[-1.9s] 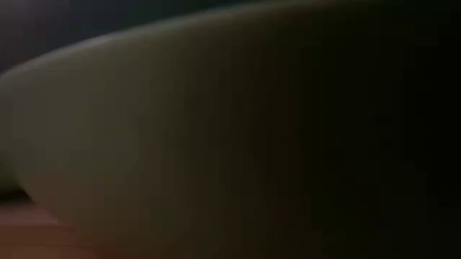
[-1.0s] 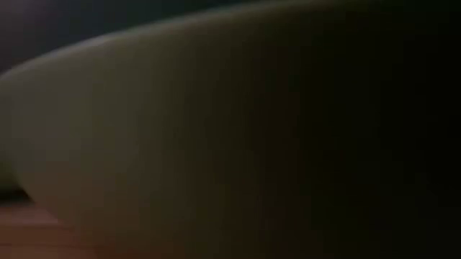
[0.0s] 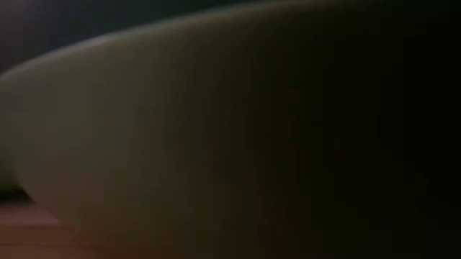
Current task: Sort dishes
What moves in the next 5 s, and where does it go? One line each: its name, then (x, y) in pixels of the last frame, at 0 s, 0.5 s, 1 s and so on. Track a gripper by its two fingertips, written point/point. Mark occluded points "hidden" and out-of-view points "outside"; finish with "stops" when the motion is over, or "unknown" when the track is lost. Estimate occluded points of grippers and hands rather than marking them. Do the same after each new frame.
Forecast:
teal plate: (216, 47) (216, 47) (216, 47) (216, 47) (216, 47) (216, 47) (218, 48) (224, 51) (232, 77) (274, 133) (285, 147)
light green plate: (256, 137) (256, 137) (256, 137) (256, 137) (256, 137) (256, 137) (258, 138) (264, 140) (258, 183) (282, 171) (290, 166)
robot's right gripper: (373, 56)/(364, 72) (357, 43)/(352, 64) (318, 57)/(315, 77) (295, 87)/(290, 105) (257, 100)/(249, 109) (249, 144)/(243, 147) (251, 145)/(246, 148) (255, 151)/(255, 152) (233, 125)/(233, 125) (247, 130)/(247, 130) (250, 131)/(250, 131)

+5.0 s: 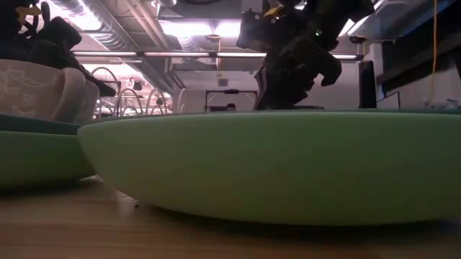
teal plate: (285, 147) (243, 117) (236, 101) (233, 73) (228, 53) (212, 47) (201, 55) stops
light green plate: (290, 166) (279, 165) stops
robot's left gripper: (114, 93)/(113, 92) (114, 93)/(113, 92) (114, 93)/(113, 92) (114, 93)/(113, 92) (114, 93)/(113, 92) (114, 93)/(113, 92) (118, 85)/(118, 81) (125, 47)/(124, 42) (127, 36)/(126, 33) (129, 37)/(127, 28) (138, 48)/(135, 37)
robot's right gripper: (250, 131)/(250, 131) (224, 84)/(224, 84) (219, 55)/(219, 55) (214, 12)/(214, 11) outside outside (190, 1)/(190, 1) stops

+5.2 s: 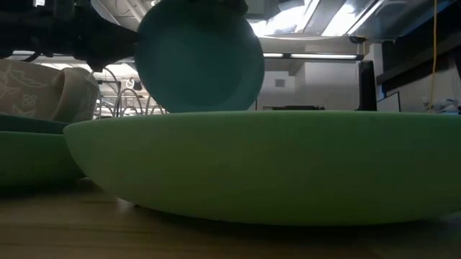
teal plate: (200, 58) (198, 58) (202, 57) (202, 52) (196, 44) (190, 35) (183, 21) (173, 5) (161, 0) (145, 13) (129, 24)
robot's left gripper: (141, 47)/(139, 37) (150, 48)/(152, 40) (151, 45)/(152, 42) (151, 46)/(151, 45) (150, 48)/(150, 47) (146, 33)/(147, 33) (137, 18)/(137, 18) outside outside outside outside
robot's right gripper: (189, 1)/(189, 1) (189, 1)/(189, 1) (194, 3)/(193, 3) (191, 2)/(191, 1) (191, 6)/outside outside outside outside (249, 14)/(253, 4) (254, 46)/(258, 38) (254, 56)/(258, 50)

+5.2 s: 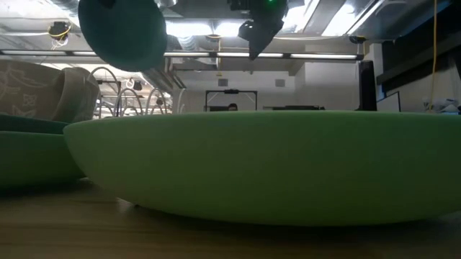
teal plate: (122, 29) (125, 39) (125, 45) (133, 58) (131, 73) (131, 79) (130, 86) (128, 92) (127, 95) stops
robot's left gripper: outside (102, 1)/(102, 1) (103, 11)/(103, 11) (116, 23)/(116, 23) (113, 36)/(113, 36) (114, 43)/(114, 43) (121, 47)/(121, 47) (118, 53)/(118, 53) (115, 56)/(115, 56) stops
robot's right gripper: (252, 61)/(256, 55) (254, 85)/(258, 79) (248, 83)/(252, 77) (242, 82)/(247, 76) (241, 81)/(246, 76) (235, 81)/(240, 77) (228, 83)/(233, 80) (188, 92)/(195, 92) (182, 88)/(190, 89) (193, 95)/(201, 96) (199, 106)/(208, 108)

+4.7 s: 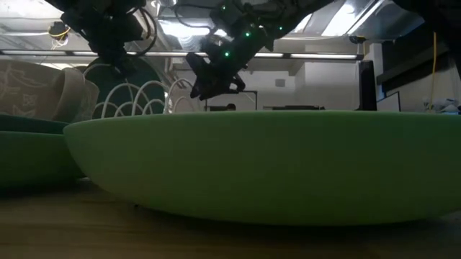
robot's left gripper: (115, 56)/(115, 57) (116, 56)/(116, 56) (120, 54)/(121, 55) (117, 56)/(117, 57) (117, 57)/(117, 57) (117, 57)/(117, 57) (118, 55)/(118, 56) (123, 61)/(124, 62) (123, 63)/(125, 65) (121, 64)/(124, 66) (115, 69)/(119, 71)
robot's right gripper: (192, 99)/(201, 101) (201, 108)/(210, 110) (201, 108)/(209, 110) (218, 94)/(225, 94) (200, 94)/(208, 94) (199, 106)/(206, 106) (204, 105)/(212, 105) (205, 106)/(213, 106) (202, 110)/(210, 110) stops

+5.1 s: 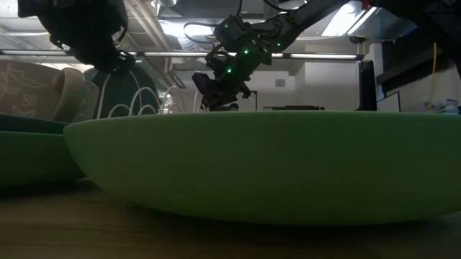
teal plate: (122, 102) (119, 103) (117, 103) (116, 103) (114, 103) (110, 102) (107, 101) (104, 101) (101, 101) stops
robot's left gripper: (114, 71)/(118, 73) (110, 78)/(117, 82) (106, 81)/(115, 84) (103, 83)/(111, 84) (101, 82)/(110, 82) (100, 81)/(108, 82) (102, 69)/(108, 67) (100, 72)/(105, 68) (114, 60)/(117, 55) (140, 28)/(143, 20) (149, 45)/(150, 37)
robot's right gripper: (202, 111)/(210, 111) (203, 111)/(211, 111) (204, 111)/(212, 111) (205, 112)/(213, 112) (205, 113)/(213, 112) (205, 113)/(213, 113) (204, 113)/(212, 113) (205, 115)/(213, 114) (202, 94)/(210, 94) (202, 70)/(208, 70) (245, 61)/(247, 63)

